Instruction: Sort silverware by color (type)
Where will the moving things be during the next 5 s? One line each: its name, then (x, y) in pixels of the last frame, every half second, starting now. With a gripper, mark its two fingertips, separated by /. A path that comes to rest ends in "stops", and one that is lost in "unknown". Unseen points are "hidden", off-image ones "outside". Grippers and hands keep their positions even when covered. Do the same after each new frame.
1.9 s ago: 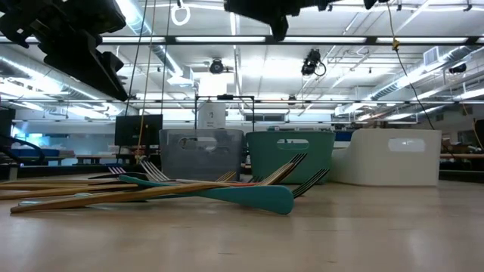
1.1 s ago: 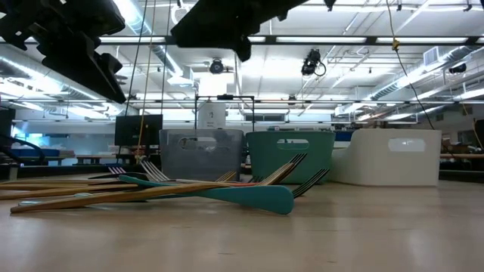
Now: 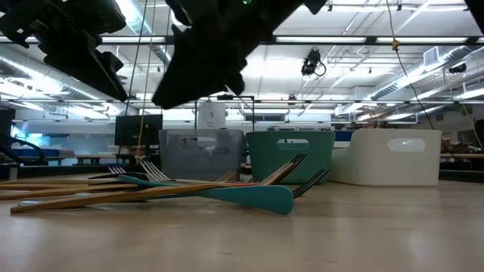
red-handled fork: (203, 182) (203, 182) (203, 182) (203, 182) (204, 183) (203, 183) (204, 182) (204, 182) (206, 175) (206, 169) (207, 171)
robot's right gripper: (157, 101)/(164, 105) (174, 145)/(181, 146) (188, 172)/(195, 169) (189, 176)/(196, 174) (200, 193)/(206, 189) (201, 192)/(203, 191) (200, 192)/(203, 190) (204, 186)/(207, 185) (207, 175)/(208, 174) (210, 170)/(212, 169) (213, 171)/(213, 170)

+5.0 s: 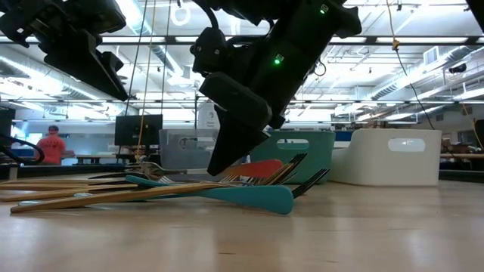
red-handled fork: (207, 171) (217, 133) (227, 95) (244, 72) (272, 76) (311, 80) (341, 91) (361, 106) (378, 122) (384, 139) (382, 150)
robot's left gripper: (126, 99)/(117, 94) (125, 99)/(117, 95) (125, 99)/(117, 95) (125, 99)/(117, 95) (139, 86)/(131, 82) (166, 49)/(159, 47) stops
robot's right gripper: (213, 171)/(213, 170) (215, 146)/(215, 146) (223, 92)/(223, 92) (252, 68)/(252, 68) (278, 79)/(278, 79) (318, 78)/(319, 78) (347, 86)/(347, 86) (369, 103)/(369, 103) (377, 122)/(377, 122) (378, 138)/(378, 138) (381, 148)/(381, 147)

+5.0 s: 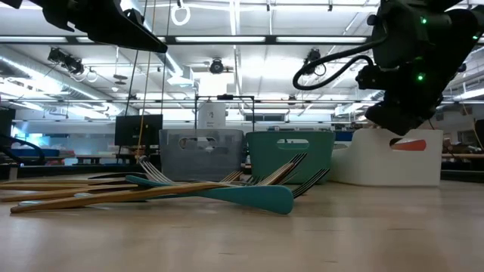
robot's left gripper: (166, 50)/(160, 47) (166, 50)/(160, 47) (165, 52)/(159, 50) (164, 54)/(158, 51) (142, 84)/(135, 79) (97, 114)/(91, 104) (79, 113)/(77, 103) (67, 130)/(72, 119) (34, 159)/(34, 157) (23, 170)/(22, 170) (43, 164)/(43, 164)
robot's right gripper: (381, 148)/(381, 147) (385, 158)/(385, 158) (380, 162)/(381, 161) (366, 153)/(371, 150) (332, 102)/(337, 102) (292, 65)/(297, 66) (244, 67)/(249, 69) (241, 68)/(246, 67) (238, 72)/(243, 72) stops

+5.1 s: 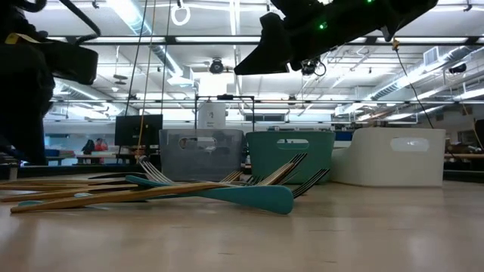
wooden fork: (57, 182) (57, 182) (57, 182) (57, 182) (59, 178) (65, 159) (71, 141) (87, 113) (114, 105) (144, 104) (172, 96)
robot's left gripper: (38, 164)/(38, 164) (20, 181)/(17, 185) (8, 184)/(5, 188) (8, 185)/(6, 187) (6, 186)/(6, 186) (9, 166)/(8, 166) (39, 139)/(39, 139) (65, 114)/(65, 114) (110, 101)/(110, 101) (133, 105)/(133, 105) (158, 102)/(158, 102)
robot's right gripper: (235, 71)/(240, 72) (235, 71)/(240, 72) (235, 71)/(239, 72) (235, 71)/(239, 71) (235, 71)/(239, 71) (235, 71)/(239, 71) (235, 71)/(239, 71) (235, 71)/(239, 71) (236, 74)/(240, 74) (250, 77)/(255, 75) (274, 61)/(280, 57)

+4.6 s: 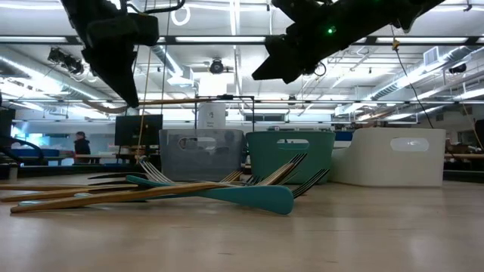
wooden fork: (150, 104) (178, 94) (206, 85) (213, 96) (213, 94) (214, 102) (216, 114) (213, 123) (211, 131) (208, 138) (205, 145)
robot's left gripper: (136, 106)/(137, 106) (161, 102)/(162, 102) (199, 90)/(199, 90) (209, 101)/(209, 101) (207, 97)/(207, 97) (207, 107)/(207, 107) (207, 121)/(207, 121) (198, 130)/(198, 130) (202, 139)/(203, 139) (195, 151)/(195, 151) (195, 152)/(196, 152)
robot's right gripper: (254, 76)/(259, 73) (278, 57)/(284, 53) (289, 69)/(294, 68) (296, 68)/(301, 66) stops

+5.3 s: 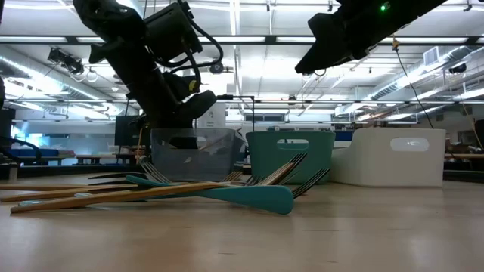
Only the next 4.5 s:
translucent gray bin: (196, 155) (194, 154) (191, 154) (189, 154) (186, 154) stops
robot's left gripper: (195, 154)/(196, 154) (193, 158)/(193, 158) (191, 159)/(191, 159) (185, 162)/(188, 162) (179, 164)/(185, 164) (176, 164)/(188, 164) (191, 149)/(202, 149) (188, 115)/(198, 114) (192, 86)/(196, 87) (169, 92)/(159, 97)
robot's right gripper: (297, 70)/(302, 68) (297, 70)/(302, 68) (297, 70)/(302, 68) (297, 70)/(302, 68) (297, 70)/(301, 68) (297, 70)/(301, 69) (297, 70)/(301, 69) (296, 70)/(301, 69) (290, 68)/(295, 67) (271, 72)/(274, 73)

